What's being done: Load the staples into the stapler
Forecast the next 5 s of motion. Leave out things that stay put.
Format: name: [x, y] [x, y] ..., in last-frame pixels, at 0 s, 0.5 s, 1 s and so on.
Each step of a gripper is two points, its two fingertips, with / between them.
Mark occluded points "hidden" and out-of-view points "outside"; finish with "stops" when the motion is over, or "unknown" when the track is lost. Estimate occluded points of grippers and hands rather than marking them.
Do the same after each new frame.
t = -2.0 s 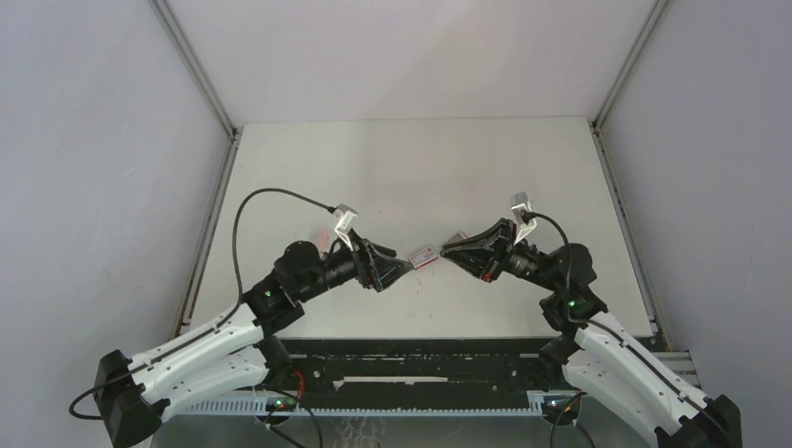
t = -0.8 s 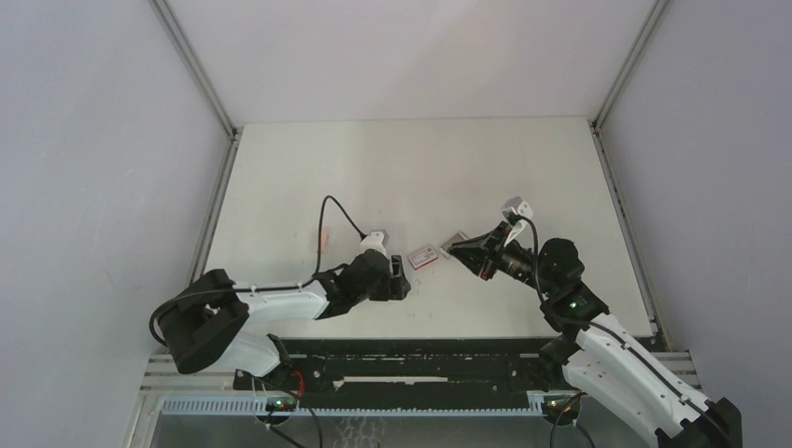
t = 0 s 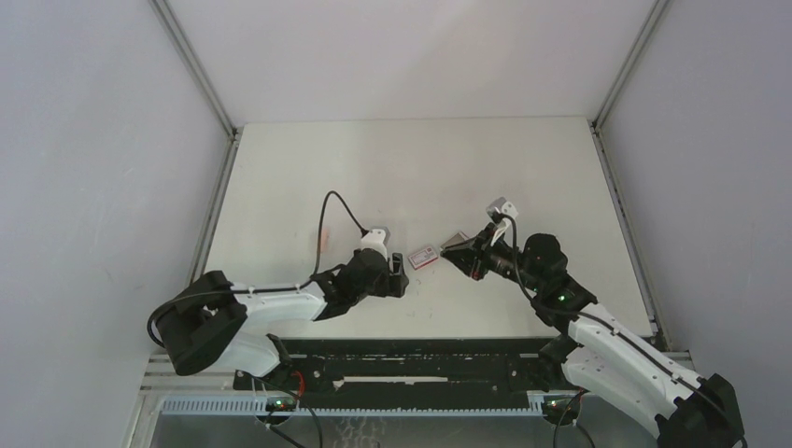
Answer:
robot's left gripper: [383, 276]/[407, 279] [383, 266]/[407, 271] [335, 247]/[362, 247] [327, 244]/[354, 245] [326, 245]/[354, 247] [326, 244]/[354, 247] [326, 244]/[354, 247] [326, 243]/[353, 246] [335, 242]/[360, 246] [361, 259]/[383, 266] [366, 255]/[388, 262]
robot's right gripper: [442, 252]/[444, 250] [434, 260]/[435, 258] [407, 263]/[409, 261] [394, 265]/[396, 263] [392, 267]/[393, 265] [394, 269]/[395, 266] [394, 268]/[396, 266] [393, 269]/[397, 264] [387, 269]/[395, 259] [418, 261]/[429, 255] [412, 273]/[421, 272]

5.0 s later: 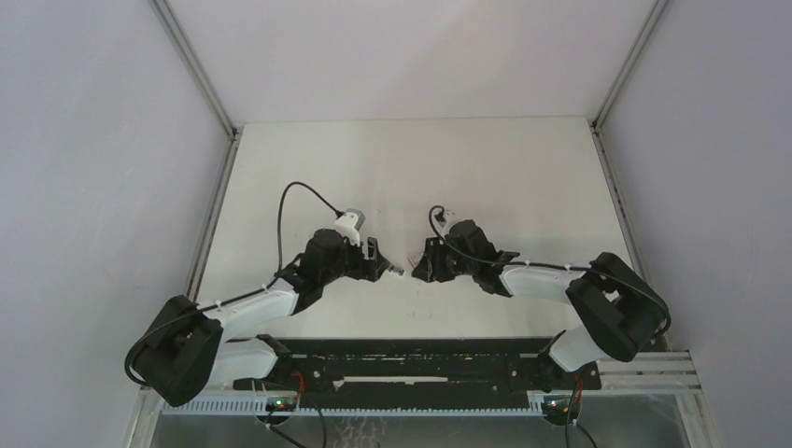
small white stapler: [387, 264] [387, 264] [387, 264] [388, 263] [390, 262] hidden hidden hidden [401, 267] [413, 272] [416, 273]
robot's left gripper: [366, 256]/[388, 262] [367, 251]/[390, 258] [379, 256]/[400, 267] [385, 257]/[406, 270] [393, 249]/[413, 264] [392, 250]/[412, 260] [394, 253]/[413, 264] [386, 264]/[405, 274] [393, 271]/[395, 272] [413, 275]/[418, 280] [415, 276]/[420, 281]
robot's right gripper: [413, 273]/[421, 272] [402, 273]/[411, 273] [397, 270]/[406, 270] [399, 270]/[408, 269] [406, 266]/[416, 265] [439, 254]/[452, 252] [452, 250]/[466, 248] [452, 250]/[465, 249] [449, 249]/[470, 248] [422, 258]/[440, 261] [415, 262]/[432, 266]

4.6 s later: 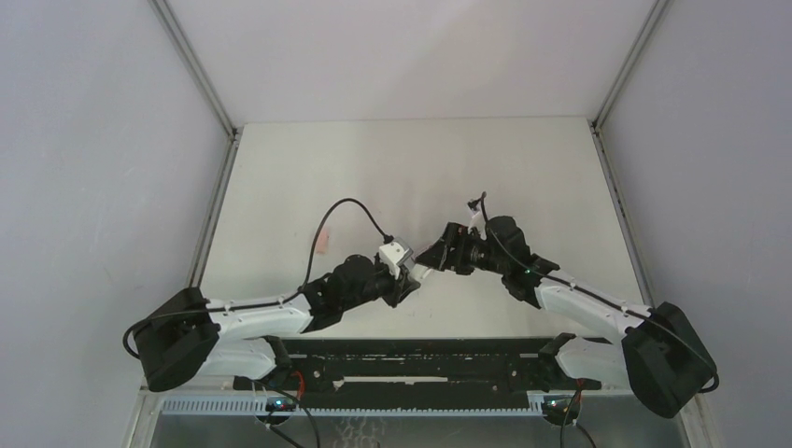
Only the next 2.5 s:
small white stapler: [417, 274] [416, 273] [416, 272] hidden hidden [355, 234]
robot's left gripper: [415, 278]/[419, 282] [416, 276]/[420, 280] [414, 273]/[418, 279] [371, 234]/[377, 235] [342, 242]/[372, 243] [265, 217]/[295, 203]
robot's right gripper: [416, 259]/[433, 262] [413, 262]/[429, 266] [413, 260]/[422, 262] [449, 239]/[473, 243] [462, 243]/[489, 245] [520, 223]/[550, 233]

